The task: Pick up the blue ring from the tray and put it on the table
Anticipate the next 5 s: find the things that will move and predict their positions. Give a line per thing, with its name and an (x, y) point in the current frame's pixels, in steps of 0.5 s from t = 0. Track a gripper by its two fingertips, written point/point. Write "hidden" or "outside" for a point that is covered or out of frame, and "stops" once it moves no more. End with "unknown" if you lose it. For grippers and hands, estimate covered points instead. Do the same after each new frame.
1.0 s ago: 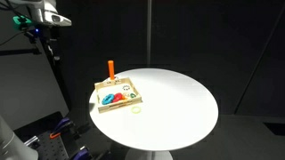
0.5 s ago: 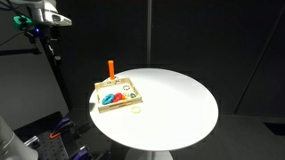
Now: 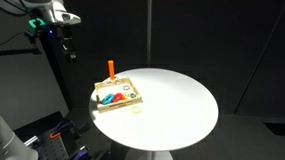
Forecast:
gripper: (74, 64)/(70, 64) (94, 68)/(89, 66) (104, 75)/(99, 71) (104, 78)/(99, 74) (106, 83)/(101, 80) (110, 89)/(103, 85) (110, 96)/(104, 91) (113, 98)/(106, 93) (115, 99)/(109, 95) (116, 96)/(113, 94) (117, 93)/(117, 93)

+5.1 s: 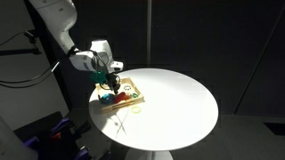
blue ring: (107, 99) (107, 99) (107, 99) (107, 99) (107, 99) (107, 99) (113, 94) (119, 88) (124, 100) (128, 112) (132, 123)
gripper: (117, 94)/(117, 93) (118, 96)/(113, 92) (116, 97)/(109, 93) (115, 100)/(108, 95) (114, 101)/(108, 96) (113, 102)/(109, 99) (116, 96)/(114, 94) (124, 90)/(121, 88) (133, 100)/(131, 98) (131, 113)/(129, 111) (128, 118)/(125, 113)

